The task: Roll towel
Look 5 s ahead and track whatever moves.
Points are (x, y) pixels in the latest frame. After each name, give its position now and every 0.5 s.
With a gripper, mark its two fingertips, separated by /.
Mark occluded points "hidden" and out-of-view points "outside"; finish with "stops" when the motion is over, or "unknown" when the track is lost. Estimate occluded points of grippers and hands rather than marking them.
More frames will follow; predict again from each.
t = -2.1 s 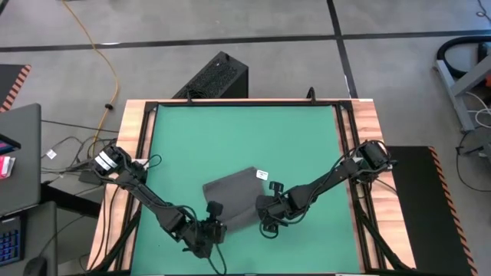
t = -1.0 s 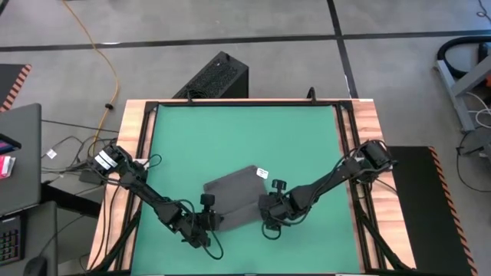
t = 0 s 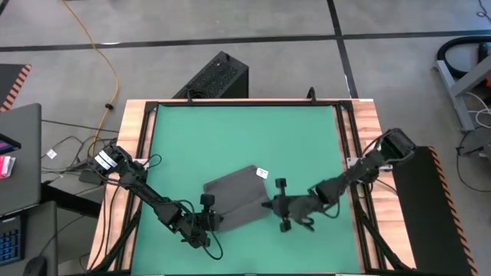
dark grey towel: (236, 199) (236, 199) (236, 199) (243, 195) (246, 194) stops
robot's left gripper: (221, 219)/(221, 219) (221, 219)/(221, 219) (219, 217)/(219, 217) (221, 208)/(221, 208) (223, 206)/(223, 206) (222, 206)/(222, 206) (222, 206)/(222, 206) (232, 207)/(232, 207) stops
robot's right gripper: (263, 207)/(263, 207) (257, 205)/(257, 205) (259, 207)/(259, 207) (263, 211)/(263, 211) (264, 211)/(264, 210) (263, 203)/(263, 202) (268, 199)/(268, 199) (269, 199)/(269, 198) (269, 199)/(269, 199) (267, 201)/(267, 200) (267, 193)/(267, 193)

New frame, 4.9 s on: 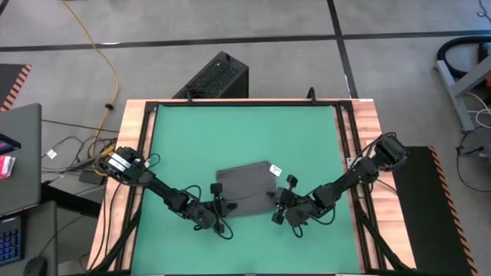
robot's right gripper: (266, 194)/(266, 194) (269, 193)/(269, 193) (272, 201)/(272, 201) (272, 200)/(272, 198) (277, 220)/(273, 206) (274, 219)/(268, 207) (276, 204)/(272, 193) (275, 202)/(272, 190) (279, 204)/(276, 192) (279, 215)/(275, 203) (275, 227)/(270, 215)

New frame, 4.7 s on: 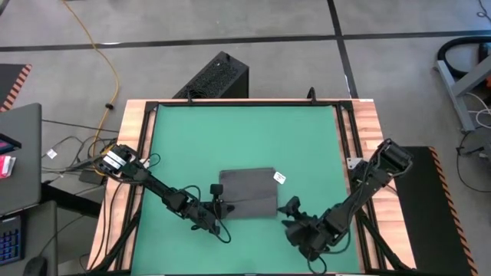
dark grey towel: (249, 193) (248, 193) (247, 192) (246, 192) (246, 192) (247, 197) (248, 202) (247, 203) (248, 200) (249, 198) (250, 196)
robot's left gripper: (228, 208)/(228, 208) (228, 207)/(228, 207) (228, 207)/(228, 207) (228, 207)/(228, 207) (228, 207)/(228, 207) (230, 214)/(230, 214) (228, 226)/(228, 226) (228, 231)/(228, 231) (230, 227)/(230, 227) (230, 229)/(230, 229) (233, 208)/(233, 208)
robot's right gripper: (281, 220)/(277, 208) (273, 226)/(268, 214) (273, 211)/(269, 200) (273, 208)/(268, 197) (270, 202)/(269, 198) (272, 210)/(272, 208) (271, 205)/(271, 203) stops

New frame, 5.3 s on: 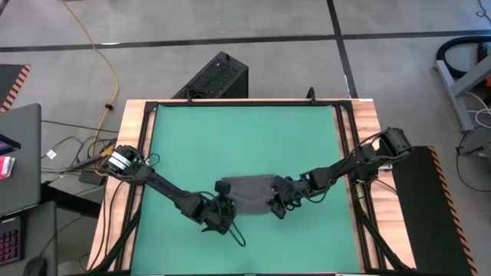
dark grey towel: (250, 195) (252, 194) (252, 193) (252, 193) (252, 193) (252, 193) (252, 193) (252, 193) (251, 195) (248, 206) (247, 207)
robot's left gripper: (231, 202)/(231, 202) (228, 200)/(228, 200) (228, 201)/(228, 201) (228, 201)/(228, 201) (229, 201)/(229, 201) (229, 202)/(229, 202) (242, 204)/(242, 204) (251, 200)/(251, 200) (244, 200)/(244, 200) (238, 214)/(238, 214) (237, 214)/(237, 214)
robot's right gripper: (272, 202)/(273, 201) (274, 206)/(276, 203) (281, 209)/(285, 202) (283, 211)/(283, 203) (271, 203)/(271, 203) (269, 201)/(269, 200) (271, 202)/(271, 201) (270, 202)/(271, 201) (271, 204)/(272, 203) (270, 217)/(270, 216) (273, 226)/(272, 222)

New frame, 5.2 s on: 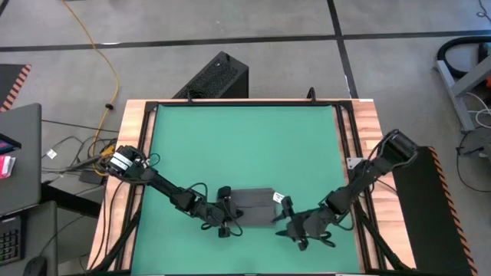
robot's left gripper: (237, 214)/(237, 214) (237, 215)/(237, 215) (237, 215)/(237, 215) (237, 215)/(237, 215) (237, 215)/(237, 215) (239, 218)/(239, 218) (228, 202)/(228, 202) (225, 210)/(225, 210) (225, 207)/(225, 207) (227, 210)/(227, 210) (227, 223)/(227, 223)
robot's right gripper: (276, 234)/(271, 223) (269, 231)/(263, 217) (270, 226)/(266, 213) (271, 220)/(266, 207) (270, 217)/(267, 205) (270, 213)/(269, 209) (271, 215)/(270, 210) (271, 214)/(270, 210) (272, 217)/(272, 212) (273, 208)/(275, 204) (272, 200)/(274, 197)

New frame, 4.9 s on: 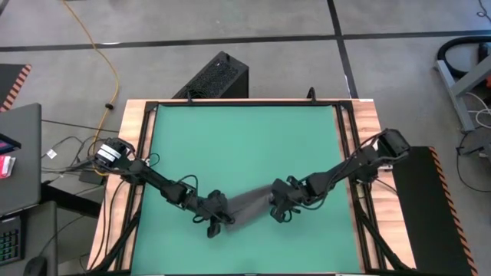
dark grey towel: (252, 206) (249, 187) (252, 180) (252, 180) (252, 179) (252, 177) (252, 175) (252, 175) (252, 175) (251, 174) (245, 183)
robot's left gripper: (226, 223)/(226, 223) (223, 228)/(223, 228) (228, 217)/(228, 217) (235, 194)/(235, 194) (241, 182)/(241, 182) (236, 174)/(236, 174) (234, 176)/(234, 176) (234, 177)/(234, 177) (235, 177)/(235, 177) (232, 178)/(232, 178) (229, 189)/(229, 189)
robot's right gripper: (272, 202)/(274, 198) (271, 187)/(274, 184) (274, 182)/(277, 180) (274, 181)/(277, 179) (275, 181)/(278, 179) (273, 180)/(276, 176) (278, 178)/(284, 171) (263, 172)/(263, 171) (259, 170)/(259, 170) (264, 169)/(264, 169) (263, 183)/(263, 183)

